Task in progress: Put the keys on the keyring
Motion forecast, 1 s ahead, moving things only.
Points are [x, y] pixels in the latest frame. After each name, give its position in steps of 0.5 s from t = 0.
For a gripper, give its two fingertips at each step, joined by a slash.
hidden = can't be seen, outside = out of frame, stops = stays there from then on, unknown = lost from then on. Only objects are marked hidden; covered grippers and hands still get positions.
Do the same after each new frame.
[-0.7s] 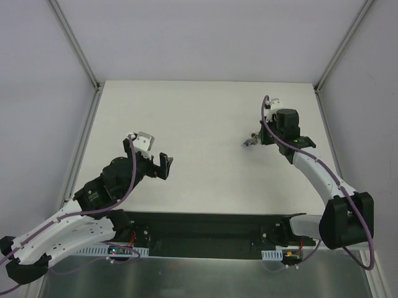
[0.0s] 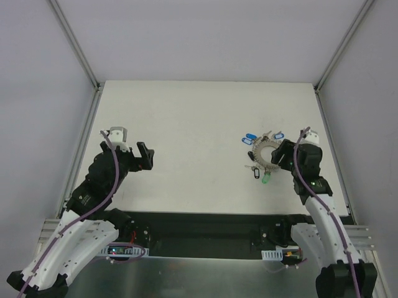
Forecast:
robot's left gripper: [129, 148]/[153, 149] [115, 149]/[140, 150] [113, 149]/[137, 150]
robot's right gripper: [273, 152]/[287, 156] [314, 147]/[335, 160] [323, 164]/[345, 181]

